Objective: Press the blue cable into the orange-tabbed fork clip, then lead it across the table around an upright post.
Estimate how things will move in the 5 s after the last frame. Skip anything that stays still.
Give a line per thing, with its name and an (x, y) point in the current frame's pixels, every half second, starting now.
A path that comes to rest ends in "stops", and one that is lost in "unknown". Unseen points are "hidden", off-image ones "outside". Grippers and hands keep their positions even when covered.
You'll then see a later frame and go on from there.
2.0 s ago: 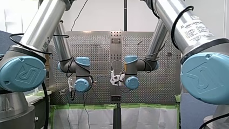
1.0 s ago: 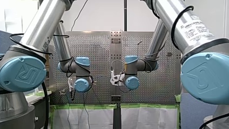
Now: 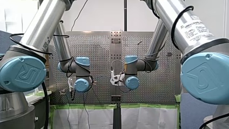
blue cable: (86, 103) (86, 103) (86, 103) (86, 103) (86, 103) (85, 103) (84, 105) (82, 106) (82, 105) (85, 99) (84, 99)
robot's left gripper: (90, 79) (90, 79) (90, 79) (90, 79) (90, 79) (90, 79) (90, 79) (86, 85) (87, 83) (89, 73) (86, 68)
robot's right gripper: (123, 76) (123, 76) (123, 76) (123, 76) (123, 76) (123, 76) (123, 76) (121, 83) (121, 84) (116, 69) (116, 64)

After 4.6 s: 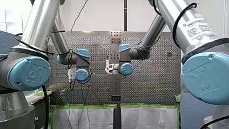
blue cable: (85, 98) (84, 99) (83, 99) (82, 102) (83, 105) (83, 106) stops
robot's left gripper: (88, 72) (85, 68) (83, 72) (83, 79) (84, 84) (83, 88) (82, 87) (81, 90) (80, 90) (81, 90) (81, 88)
robot's right gripper: (116, 68) (116, 65) (116, 72) (116, 76) (118, 82) (116, 87) (116, 86) (116, 86) (117, 86) (116, 85) (118, 84)

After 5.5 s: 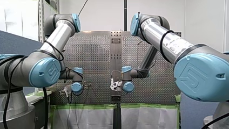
robot's left gripper: (81, 86) (81, 88) (79, 93) (80, 92) (82, 88) (83, 87) (84, 87) (84, 87) (84, 87) (86, 87) (88, 85)

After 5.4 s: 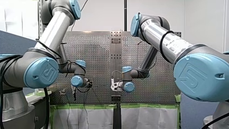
blue cable: (85, 105) (85, 105) (85, 105) (85, 105) (85, 105) (85, 105) (85, 105) (85, 105) (86, 105) (87, 102) (88, 96)
robot's left gripper: (91, 84) (93, 83) (94, 87) (93, 88) (94, 86) (95, 86) (95, 86) (95, 86) (95, 86) (97, 80) (97, 71)
robot's right gripper: (120, 85) (120, 85) (120, 85) (120, 85) (120, 85) (120, 85) (120, 85) (119, 85) (119, 85) (118, 80) (118, 69)

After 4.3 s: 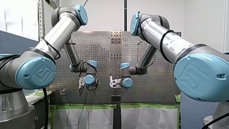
blue cable: (87, 104) (87, 98) (89, 92) (90, 88) (90, 84) (91, 81) (93, 80) (94, 80) (96, 79) (98, 79) (99, 79)
robot's left gripper: (96, 83) (97, 75) (97, 65) (97, 52) (98, 43) (101, 38) (106, 34) (111, 37) (119, 36) (127, 39) (128, 37)
robot's right gripper: (118, 82) (118, 74) (119, 63) (120, 50) (123, 38) (128, 35) (137, 30) (142, 30) (147, 31) (152, 34) (156, 34)

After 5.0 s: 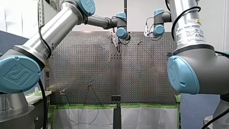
blue cable: (99, 79) (100, 79) (100, 81) (101, 79) (102, 78) (104, 78) (107, 76) (110, 74) (113, 73) (116, 74) (117, 76)
robot's left gripper: (128, 37) (129, 41) (128, 46) (128, 46) (127, 47) (128, 47) (129, 46) (129, 47) (130, 48) (130, 52) (132, 50)
robot's right gripper: (156, 34) (157, 36) (154, 44) (154, 55) (154, 62) (157, 67) (158, 83) (162, 92) (166, 101) (169, 111) (170, 123)

